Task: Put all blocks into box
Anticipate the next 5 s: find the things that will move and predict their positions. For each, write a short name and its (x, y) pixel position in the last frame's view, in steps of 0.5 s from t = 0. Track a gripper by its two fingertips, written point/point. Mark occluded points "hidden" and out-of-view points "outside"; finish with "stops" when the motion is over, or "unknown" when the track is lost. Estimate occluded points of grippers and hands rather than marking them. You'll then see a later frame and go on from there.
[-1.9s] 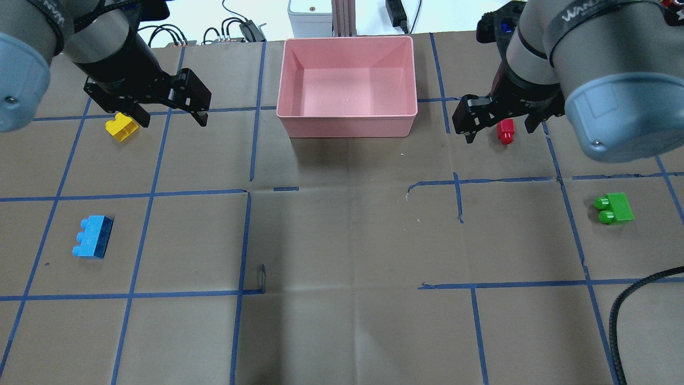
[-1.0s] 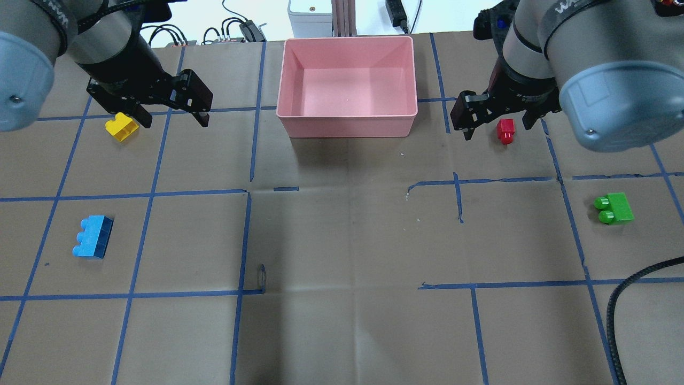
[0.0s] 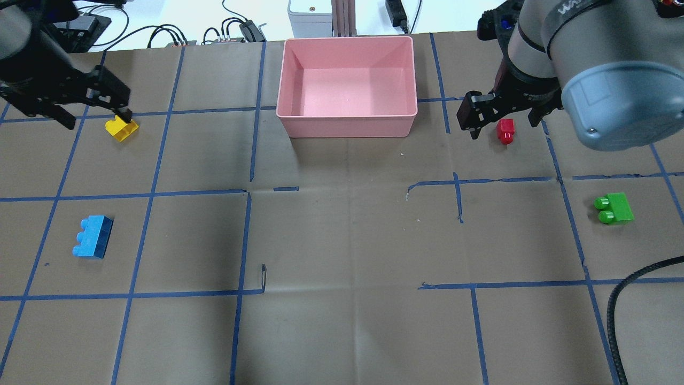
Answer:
blue block: (93, 236) (93, 236) (93, 236) (93, 236) (93, 236) (93, 237) (94, 237) (85, 230) (64, 211) (43, 193) (26, 162)
robot's left gripper: (77, 127)/(128, 120) outside/(37, 141) outside/(25, 161) (24, 193)/(63, 187) (63, 215)/(98, 209) (82, 227)/(115, 221) (90, 235)/(121, 230) (92, 235)/(118, 230) (92, 232)/(114, 229) (60, 212)/(84, 209) (17, 157)/(44, 155)
robot's right gripper: (478, 134)/(532, 123) (556, 130)/(610, 116) (605, 133)/(656, 122) (607, 164)/(651, 159) (594, 189)/(635, 185) (601, 196)/(642, 192) (597, 202)/(637, 199) (593, 208)/(632, 204) (595, 212)/(632, 208) (601, 216)/(634, 211) (601, 216)/(634, 212)

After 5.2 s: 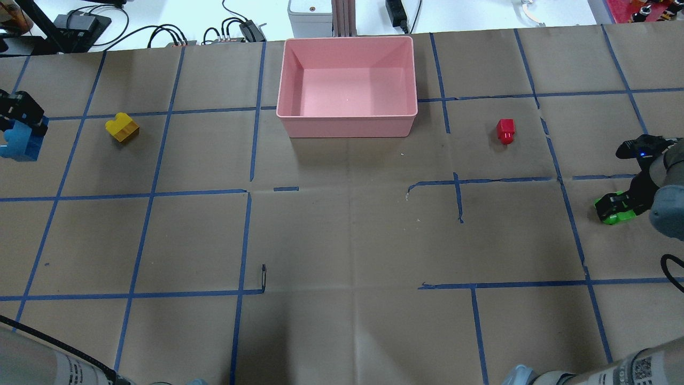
blue block: (24, 140) (91, 99) (145, 68) (227, 60) (312, 53) (322, 78) (318, 86) stops
green block: (616, 209) (616, 209) (621, 203) (592, 133) (561, 57) (488, 31) (434, 19) (386, 15) (373, 50) (374, 98) (374, 99)
robot's left gripper: (21, 134)/(48, 134) (84, 92)/(111, 91) (133, 63)/(160, 61) (212, 27)/(237, 20) (300, 46)/(322, 36) (306, 58)/(331, 47) (248, 46)/(285, 32) (142, 41)/(185, 33) (55, 55)/(95, 57) (46, 61)/(74, 77) (80, 81)/(96, 100)
robot's right gripper: (601, 216)/(634, 212) (602, 215)/(629, 211) (604, 210)/(631, 207) (618, 149)/(649, 141) (557, 67)/(585, 53) (473, 50)/(496, 35) (425, 34)/(446, 19) (375, 25)/(395, 11) (351, 34)/(372, 19) (349, 37)/(377, 17) (405, 54)/(438, 38)

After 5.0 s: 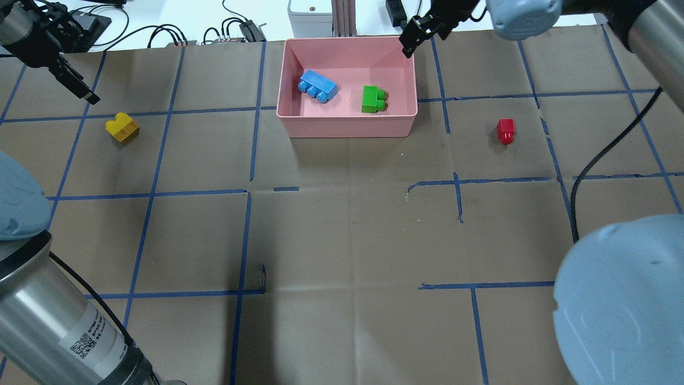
yellow block: (122, 127) (122, 127) (122, 127) (122, 127) (121, 126) (111, 115) (97, 82) (109, 52) (151, 45) (193, 44) (234, 42)
red block: (506, 132) (506, 132) (506, 132) (506, 132) (506, 132) (506, 132) (513, 117) (523, 85) (502, 63) (443, 56) (384, 50)
robot's left gripper: (80, 82)/(96, 101) (102, 108)/(116, 125) (108, 119)/(123, 135) (111, 118)/(125, 132) (115, 118)/(127, 130) (111, 113)/(123, 124) (82, 77)/(98, 85) (96, 50)/(118, 51) (149, 47)/(173, 41) (212, 47)/(236, 37) (233, 48)/(256, 38)
robot's right gripper: (408, 55)/(441, 39) (478, 70)/(518, 64) (495, 106)/(533, 106) (490, 131)/(525, 133) (491, 129)/(524, 131) (492, 133)/(519, 135) (502, 123)/(516, 124) (515, 82)/(530, 81) (499, 60)/(515, 57) (418, 53)/(432, 49) (361, 50)/(377, 49)

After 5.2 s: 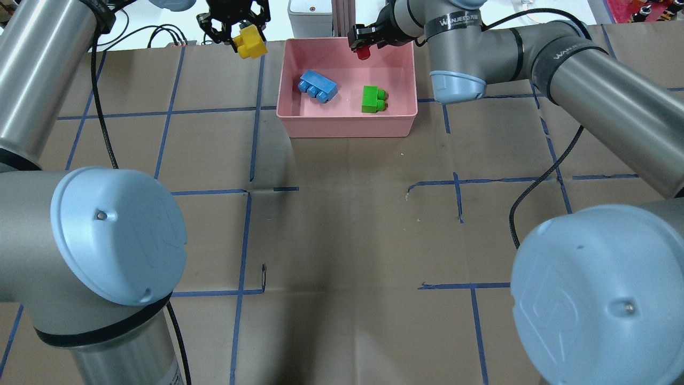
yellow block: (250, 42) (260, 42) (284, 48) (299, 81) (303, 111) stops
red block: (362, 47) (367, 75) (354, 104) (348, 117) stops
robot's left gripper: (237, 48)/(260, 37) (247, 48)/(270, 37) (264, 51)/(286, 40) (295, 64)/(317, 52) (287, 56)/(320, 38) (222, 37)/(261, 21) (163, 53)/(211, 50) (148, 97)/(198, 104) (150, 104)/(200, 112) (138, 103)/(192, 104) (138, 106)/(192, 106)
robot's right gripper: (353, 46)/(377, 45) (365, 46)/(401, 44) (399, 50)/(434, 48) (464, 57)/(503, 57) (526, 85)/(576, 81) (500, 112)/(558, 101) (442, 148)/(498, 139) (448, 156)/(503, 148) (457, 152)/(513, 146) stops

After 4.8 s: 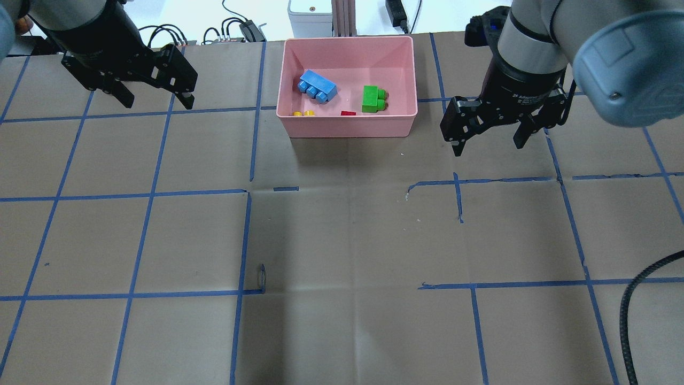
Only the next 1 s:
robot's left gripper: (137, 104)/(191, 105) (144, 111)/(197, 111) (149, 120)/(200, 121)

